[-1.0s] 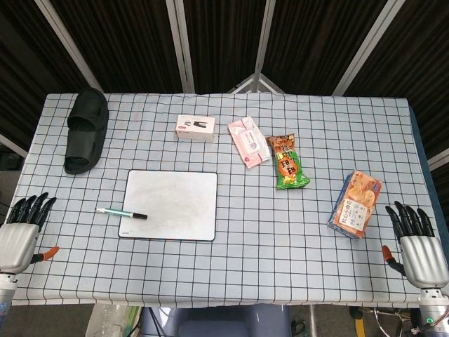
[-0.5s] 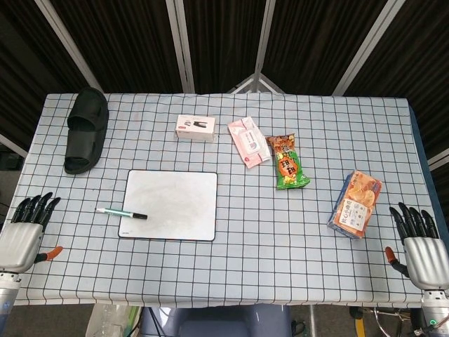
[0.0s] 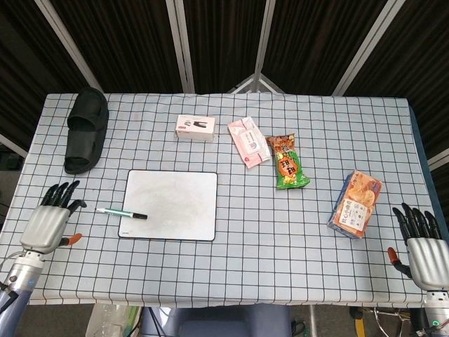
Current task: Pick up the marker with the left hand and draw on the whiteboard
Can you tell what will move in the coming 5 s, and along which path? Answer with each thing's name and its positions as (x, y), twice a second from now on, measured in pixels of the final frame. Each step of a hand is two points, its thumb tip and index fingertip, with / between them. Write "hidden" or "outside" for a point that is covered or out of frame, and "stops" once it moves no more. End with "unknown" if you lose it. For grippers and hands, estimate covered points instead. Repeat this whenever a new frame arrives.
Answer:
green and white marker with black cap: (122, 213) (122, 213) (122, 213) (122, 213) (122, 213) (123, 211) (150, 194) (169, 191) (182, 194) (191, 196) (188, 198)
left robot hand: (81, 235)/(86, 206) (107, 223)/(111, 206) (114, 218)/(120, 204) (120, 218)/(124, 208) (126, 218)/(129, 211) (128, 216)/(130, 209) (152, 198)/(151, 191) (171, 196)/(169, 188) (183, 199)/(180, 191) (192, 200)/(190, 193) (191, 201)/(189, 194)

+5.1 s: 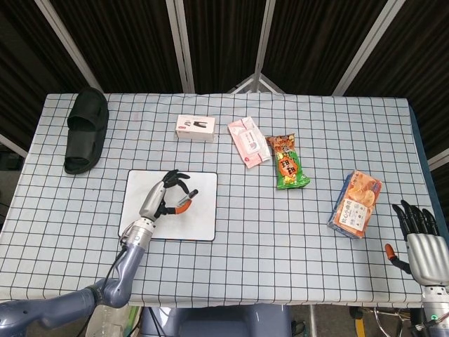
green and white marker with black cap: (187, 198) (170, 186) (176, 194) (181, 197) (182, 200) (170, 201) (147, 203) (128, 206) (122, 210) (126, 211) (126, 211)
left robot hand: (190, 201)/(188, 194) (172, 189)/(170, 182) (179, 198)/(176, 190) (183, 199)/(181, 192) (184, 203)/(182, 196) (173, 204)/(170, 197) (153, 206)/(151, 199) (136, 209)/(136, 202) (129, 213)/(129, 205) (126, 217)/(125, 198) (112, 220)/(110, 174)

